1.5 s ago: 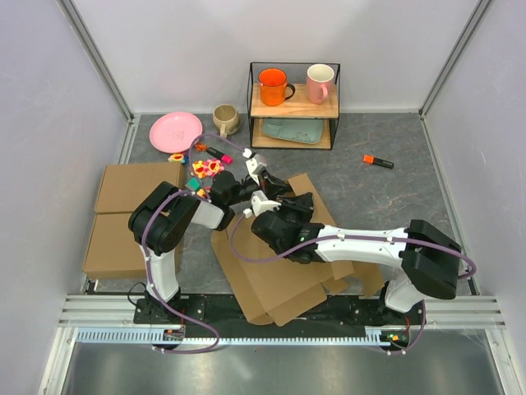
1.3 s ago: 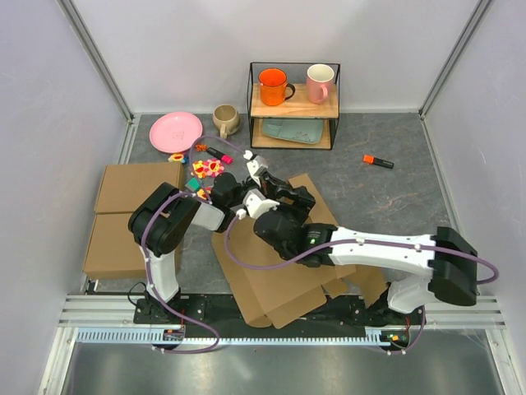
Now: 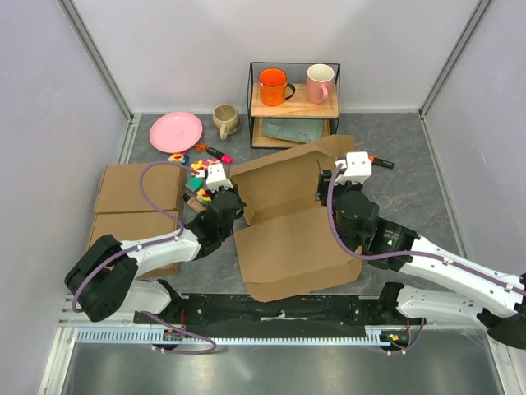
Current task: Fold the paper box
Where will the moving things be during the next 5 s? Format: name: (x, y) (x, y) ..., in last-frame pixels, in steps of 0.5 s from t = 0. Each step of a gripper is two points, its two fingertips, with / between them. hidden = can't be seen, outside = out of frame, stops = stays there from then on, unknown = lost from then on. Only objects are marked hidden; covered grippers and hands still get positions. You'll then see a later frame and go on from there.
brown cardboard box: (296, 220) (288, 228) (279, 236) (277, 238) stops
robot's left gripper: (235, 185)/(235, 185) (232, 183)/(232, 183) (226, 188)/(226, 188) stops
robot's right gripper: (321, 171)/(339, 170) (335, 180)/(356, 181) (335, 202)/(348, 204) (321, 216)/(337, 220) (316, 218)/(320, 219) (299, 221)/(305, 220) (317, 186)/(341, 187) (341, 193)/(363, 199) (334, 187)/(343, 189) (332, 187)/(333, 187) (323, 192)/(323, 192)

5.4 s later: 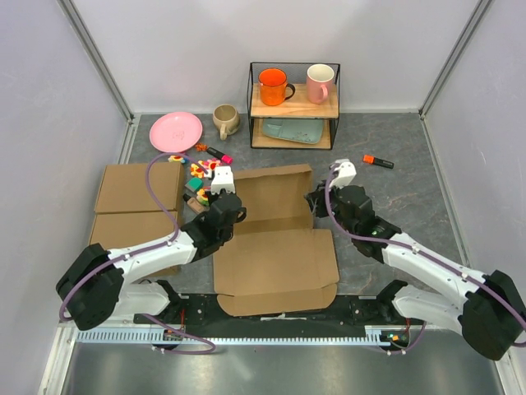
brown cardboard box: (275, 240) (275, 241) (275, 241) (275, 241) (278, 240) (283, 239) (283, 239) (282, 240) (280, 239) (277, 232) (279, 224)
robot's left gripper: (227, 191)/(227, 191) (227, 192)/(227, 192) (227, 192)/(227, 192) (227, 193)/(227, 193) (227, 193)/(227, 193) (229, 194)/(229, 194) (230, 194)/(230, 194) (230, 194)/(230, 194) (230, 193)/(230, 193) (236, 181)/(236, 181) (238, 181)/(238, 181)
robot's right gripper: (306, 195)/(310, 194) (306, 199)/(325, 194) (359, 170)/(374, 177) (321, 193)/(336, 195) (299, 196)/(316, 194) (306, 182)/(313, 181) (311, 181)/(314, 181) (313, 186)/(313, 186) (314, 193)/(314, 193) (319, 188)/(319, 188) (316, 190)/(324, 190)

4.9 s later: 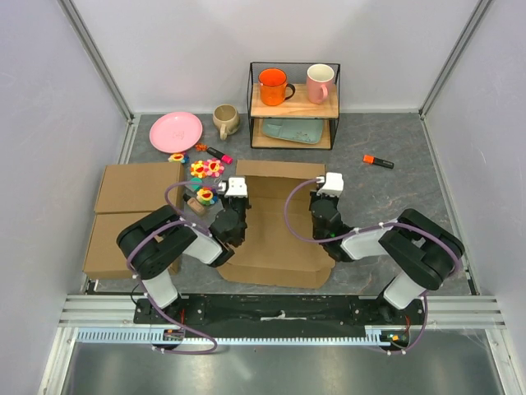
robot's left gripper: (239, 178)/(239, 178) (237, 181)/(237, 181) (238, 181)/(238, 181) (238, 182)/(238, 182) (232, 191)/(246, 193) (225, 187)/(237, 189) (231, 176)/(244, 174) (233, 166)/(242, 163) (240, 162)/(245, 160) (242, 171)/(243, 171) (242, 171)/(242, 171)
robot's right gripper: (320, 186)/(320, 186) (316, 195)/(338, 195) (321, 155)/(347, 159) (317, 155)/(336, 160) (316, 159)/(332, 163) (316, 158)/(332, 163) (314, 158)/(330, 162) (314, 158)/(330, 162) (315, 158)/(328, 162) (317, 167)/(327, 170) (317, 169)/(325, 172)

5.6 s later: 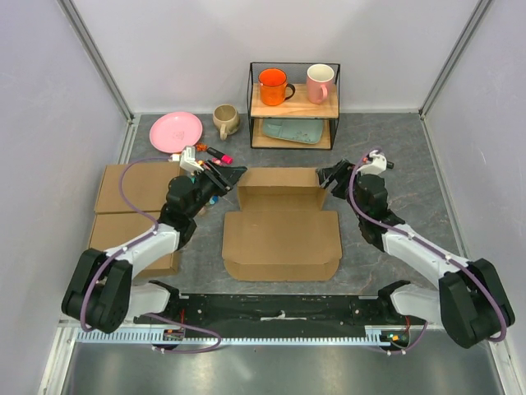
brown cardboard box: (282, 225) (282, 223) (282, 223) (282, 223) (270, 199) (235, 133) (257, 145) (267, 169) (254, 183) (253, 191) (252, 191)
robot's left gripper: (240, 171)/(245, 168) (217, 155)/(231, 148) (190, 202)/(204, 196) (187, 211)/(201, 205) (186, 214)/(199, 207) (161, 185)/(175, 178) (157, 183)/(171, 178) (178, 193)/(189, 188) (186, 203)/(197, 197) (188, 205)/(198, 200) (200, 221)/(209, 215)
robot's right gripper: (319, 170)/(336, 177) (318, 143)/(343, 144) (277, 203)/(292, 182) (288, 192)/(294, 176) (295, 173)/(295, 173) (320, 117)/(320, 117) (329, 182)/(329, 182) (314, 231)/(314, 231) (290, 240)/(296, 248) (293, 200)/(318, 213) (324, 158)/(352, 162)

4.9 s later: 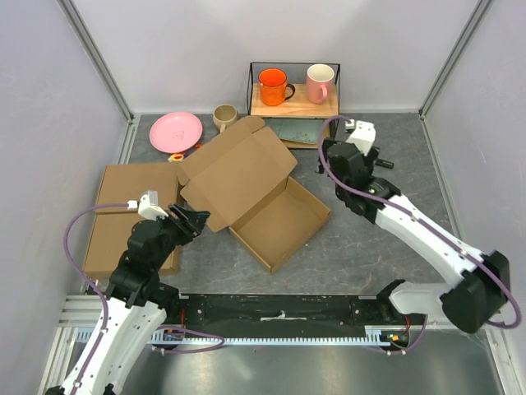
robot's right gripper: (327, 157)/(356, 163) (377, 148)/(397, 162) (372, 147)/(383, 168) (377, 137)/(385, 157) (372, 141)/(387, 157) (390, 145)/(412, 153) (385, 156)/(403, 159) (384, 162)/(402, 165) (355, 177)/(375, 181) (372, 83)/(388, 97) (378, 141)/(392, 151)

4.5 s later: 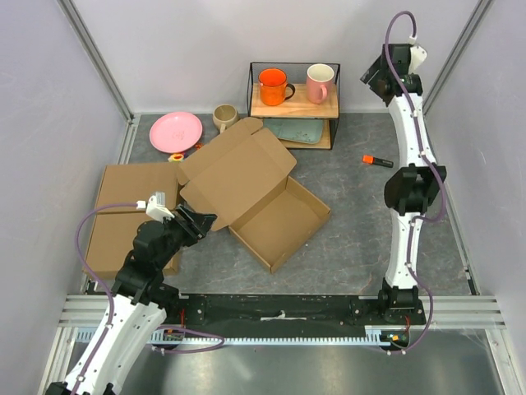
brown cardboard box: (252, 191) (252, 191) (252, 191) (252, 191) (252, 191) (252, 191) (252, 191) (252, 192) (252, 192) (254, 190) (270, 174)
black marker with orange cap: (378, 161) (378, 161) (378, 161) (381, 171) (381, 171) (370, 179) hidden (267, 240) (261, 247) (262, 242) (247, 211)
robot's left gripper: (205, 220)/(214, 215) (206, 221)/(215, 215) (206, 220)/(216, 214) (206, 219)/(216, 214) (206, 221)/(215, 216) (205, 222)/(215, 217) (198, 218)/(207, 213) (195, 223)/(204, 217) stops
robot's right gripper: (372, 83)/(388, 96) (378, 142)/(392, 152) (376, 137)/(392, 142) (376, 164)/(392, 169) (377, 174)/(392, 180) (374, 187)/(378, 189) (304, 173)/(309, 173) (276, 215)/(295, 211) (307, 173)/(328, 175) (300, 196)/(318, 193) (315, 207)/(315, 207)

